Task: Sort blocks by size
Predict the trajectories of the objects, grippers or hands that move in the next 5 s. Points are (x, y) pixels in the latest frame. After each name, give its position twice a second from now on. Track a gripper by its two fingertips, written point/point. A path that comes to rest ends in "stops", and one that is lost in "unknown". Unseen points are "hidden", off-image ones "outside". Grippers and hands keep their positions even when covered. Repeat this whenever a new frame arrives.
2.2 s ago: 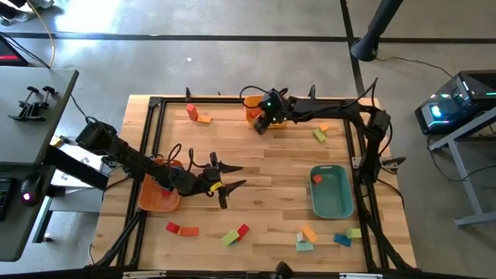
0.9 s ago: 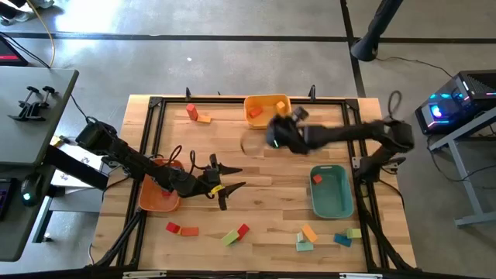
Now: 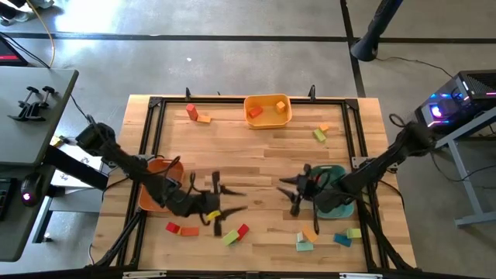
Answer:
long red-orange block: (190, 231) (190, 231) hidden hidden hidden hidden hidden hidden hidden hidden (173, 185)
robot's left gripper: (247, 197)/(248, 207) (241, 193)/(243, 202) (227, 229)/(226, 240) (222, 229)/(222, 240) (221, 234)/(220, 250) (201, 222)/(201, 236) (193, 222)/(194, 237) (192, 223)/(192, 235) (207, 196)/(206, 200) (175, 159)/(178, 162) (162, 174)/(165, 176)
robot's right gripper: (276, 188)/(279, 181) (267, 199)/(267, 190) (266, 199)/(267, 190) (266, 199)/(267, 190) (266, 198)/(267, 189) (266, 197)/(267, 189) (267, 197)/(267, 189) (267, 197)/(267, 189) (266, 196)/(267, 187) stops

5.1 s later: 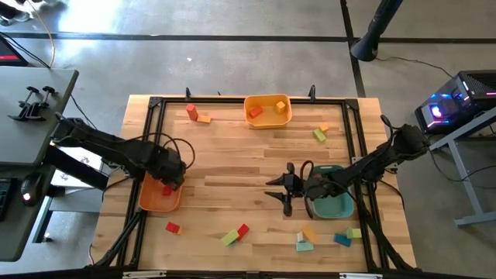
robot's left gripper: (165, 175)/(168, 177) (173, 184)/(176, 187) (166, 180)/(173, 188) (198, 172)/(204, 182) (233, 175)/(236, 189) (231, 153)/(238, 164) (230, 157)/(236, 169) (230, 162)/(236, 173) (229, 167)/(234, 179) stops
robot's right gripper: (265, 192)/(266, 184) (265, 193)/(266, 185) (265, 193)/(266, 185) (267, 202)/(266, 193) (263, 193)/(264, 181) (271, 178)/(274, 164) (299, 152)/(308, 142) (317, 131)/(327, 123) (319, 127)/(327, 123) (319, 130)/(326, 125) (317, 133)/(324, 128)

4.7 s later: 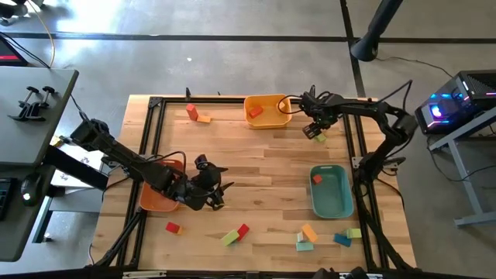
light green block: (319, 136) (318, 139) (308, 147) (301, 151) (301, 151) (301, 151) (298, 166) (298, 173) stops
robot's right gripper: (318, 130)/(326, 125) (314, 138)/(321, 132) (307, 144)/(313, 138) (302, 140)/(307, 134) (303, 146)/(308, 140) (304, 148)/(308, 142) (309, 154)/(311, 150) (307, 148)/(309, 145) (298, 148)/(306, 141) (297, 144)/(304, 139) (295, 144)/(299, 141)

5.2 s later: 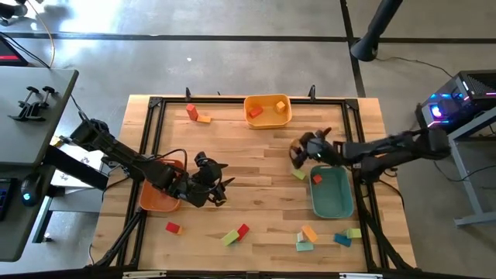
small orange cube: (295, 144) (307, 162) (323, 184) (322, 183) hidden hidden hidden (325, 186) (325, 186) (325, 186) hidden
robot's left gripper: (229, 165)/(234, 177) (230, 164)/(236, 175) (230, 163)/(236, 175) (230, 159)/(237, 170) (235, 162)/(241, 174) (268, 194)/(268, 208) (276, 202)/(274, 217) (250, 190)/(257, 204) (209, 201)/(218, 215) (180, 233)/(183, 251) (178, 245)/(176, 260)
robot's right gripper: (291, 146)/(295, 142) (303, 166)/(306, 160) (322, 190)/(327, 185) (322, 187)/(327, 182) (319, 185)/(328, 177) (302, 188)/(308, 177) (285, 202)/(287, 189) (266, 210)/(268, 194) (263, 210)/(263, 195) stops

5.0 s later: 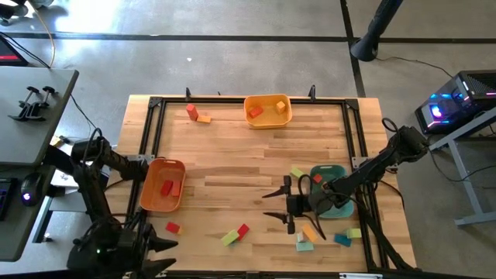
robot's left gripper: (178, 245)/(176, 260) (205, 260)/(203, 272) (185, 247)/(190, 254) (215, 235)/(216, 245) (225, 212)/(226, 222) (248, 216)/(247, 232) (235, 232)/(234, 252) (229, 230)/(232, 248) (232, 226)/(237, 242) stops

